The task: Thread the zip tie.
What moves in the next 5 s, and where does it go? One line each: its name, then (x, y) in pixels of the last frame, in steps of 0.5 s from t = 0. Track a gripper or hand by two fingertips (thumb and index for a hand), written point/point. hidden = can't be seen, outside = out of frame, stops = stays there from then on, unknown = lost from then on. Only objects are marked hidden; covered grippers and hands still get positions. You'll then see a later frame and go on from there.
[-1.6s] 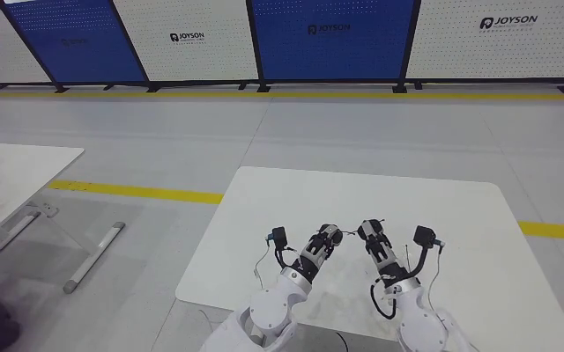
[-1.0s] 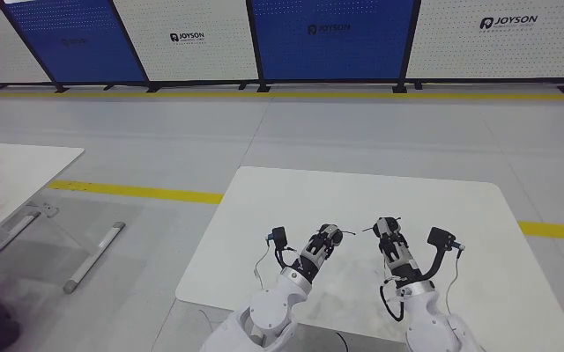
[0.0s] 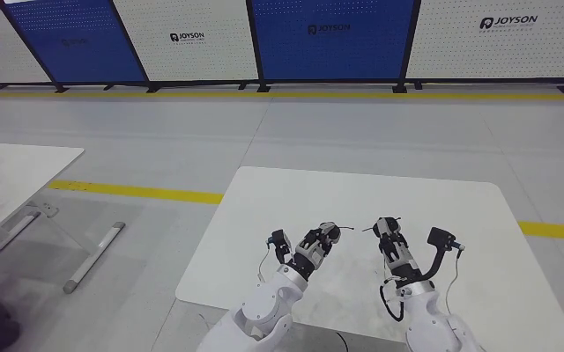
black zip tie: (382, 224) (380, 223) (376, 221) (375, 220) (372, 221) (371, 221) (372, 222) (372, 221) (369, 223) (365, 225) (362, 227)
robot's right gripper: (379, 218)/(379, 218) (377, 216)/(377, 216) (374, 214)/(374, 214) (373, 214)/(373, 214) (370, 213)/(370, 213) (368, 214)/(368, 214) (370, 215)/(371, 215) (370, 214)/(370, 214) (367, 215)/(367, 215) (364, 219)/(364, 219) (368, 220)/(368, 220)

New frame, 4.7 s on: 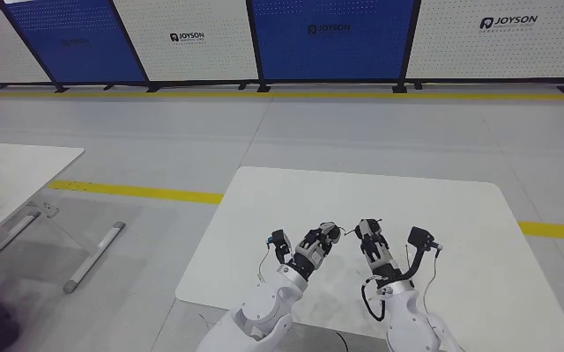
robot's right gripper: (361, 220)/(361, 220) (366, 221)/(366, 221) (359, 223)/(359, 223) (357, 225)/(357, 225) (364, 224)/(364, 224) (360, 224)/(366, 229) (363, 225)/(363, 225) (350, 226)/(351, 226) stops

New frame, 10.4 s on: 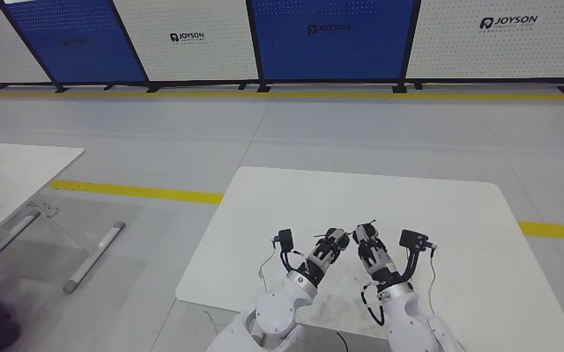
black zip tie: (332, 234) (332, 234) (333, 234) (337, 231) (337, 231) (334, 228) stops
black zip tie: (357, 230) (357, 230) (359, 230) (364, 229) (364, 229) (360, 223) (358, 221) (355, 219) (352, 217) (354, 218) (356, 220)
robot's left gripper: (343, 227)/(343, 227) (343, 227)/(343, 226) (342, 230)/(343, 220) (341, 233)/(343, 218) (343, 225)/(343, 224) (340, 221)/(340, 221) (331, 213)/(331, 213) (328, 211)/(328, 211) (333, 216)/(333, 215) (335, 217)/(335, 217) (338, 218)/(338, 218)
robot's right gripper: (357, 226)/(357, 226) (357, 226)/(357, 226) (360, 226)/(360, 226) (364, 225)/(364, 225) (364, 225)/(364, 225) (354, 224)/(368, 227) (353, 228)/(384, 235) (352, 230)/(397, 229) (341, 231)/(382, 228) (341, 229)/(365, 226) (341, 228)/(361, 225)

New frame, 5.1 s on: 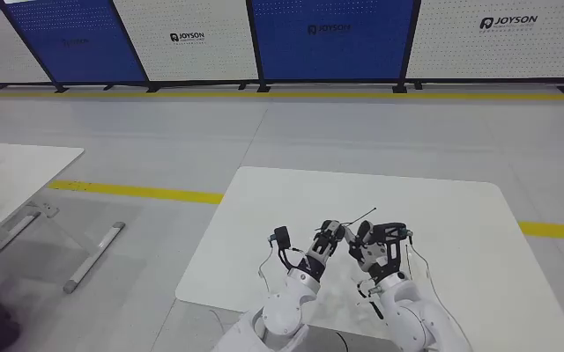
black zip tie: (333, 224) (335, 225) (335, 226) (334, 226) (336, 228) (336, 228) (335, 224) (331, 219) (312, 216) (292, 213) (286, 233)
black zip tie: (357, 220) (357, 222) (352, 224) (357, 221) (360, 224) (359, 224) (352, 224) (339, 224) (318, 220) (297, 215) (292, 235)
robot's left gripper: (338, 219)/(338, 218) (339, 220)/(339, 220) (340, 220)/(340, 220) (338, 219)/(338, 219) (341, 222)/(341, 221) (341, 221)/(341, 221) (341, 217)/(341, 217) (339, 211)/(339, 211) (325, 209)/(326, 209) (295, 206)/(295, 205) (288, 217)/(291, 213)
robot's right gripper: (340, 228)/(361, 225) (345, 225)/(355, 224) (349, 227)/(349, 227) (343, 229)/(353, 228) (343, 228)/(353, 227) (346, 227)/(351, 226) (348, 228)/(349, 228) (347, 232)/(347, 232) (361, 222)/(371, 222) (437, 216)/(457, 233) (437, 216)/(457, 233)

